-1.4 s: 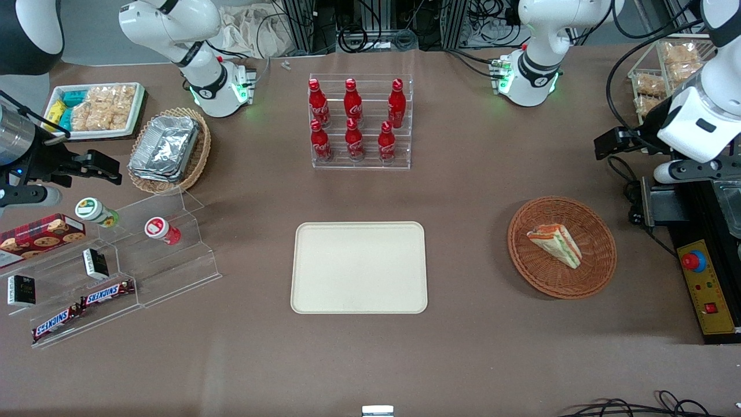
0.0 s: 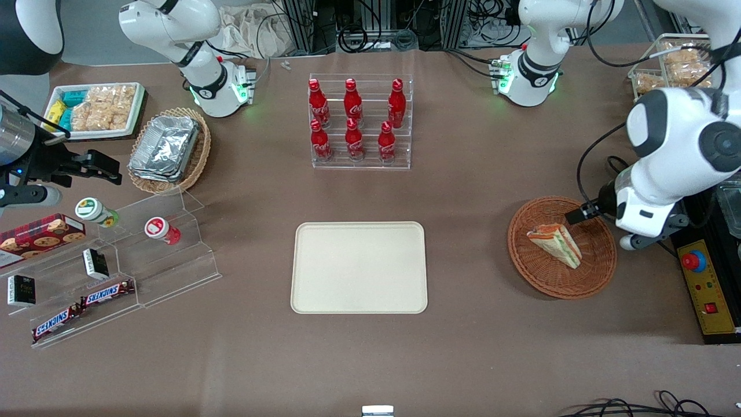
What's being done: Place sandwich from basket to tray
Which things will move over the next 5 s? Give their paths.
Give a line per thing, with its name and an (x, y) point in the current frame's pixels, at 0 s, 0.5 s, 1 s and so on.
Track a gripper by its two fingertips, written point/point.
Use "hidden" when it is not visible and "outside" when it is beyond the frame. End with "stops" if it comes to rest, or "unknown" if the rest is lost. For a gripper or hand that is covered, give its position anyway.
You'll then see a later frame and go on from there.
wrapped triangular sandwich: (557, 243) (557, 243) (557, 243) (556, 246) (566, 242) (529, 232) (467, 228) (441, 243) (415, 258) stops
gripper: (571, 226)/(602, 210) (554, 252)/(577, 232) (547, 257)/(567, 236) (548, 256)/(560, 242) (566, 249)/(573, 242) (524, 231)/(531, 227) (458, 217)/(466, 217) (412, 243)/(417, 243) (410, 249)/(415, 249) (402, 249)/(424, 251) (427, 262)/(460, 260)

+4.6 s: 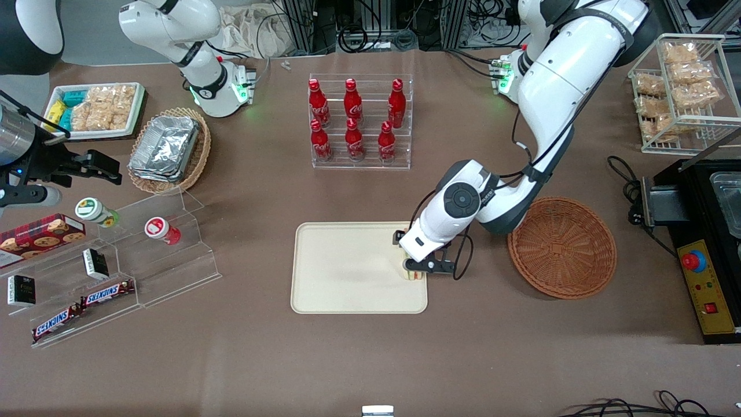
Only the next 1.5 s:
gripper: (400, 250)/(426, 252) (444, 261)/(479, 257) (515, 227)/(555, 220) (605, 185)/(649, 176)

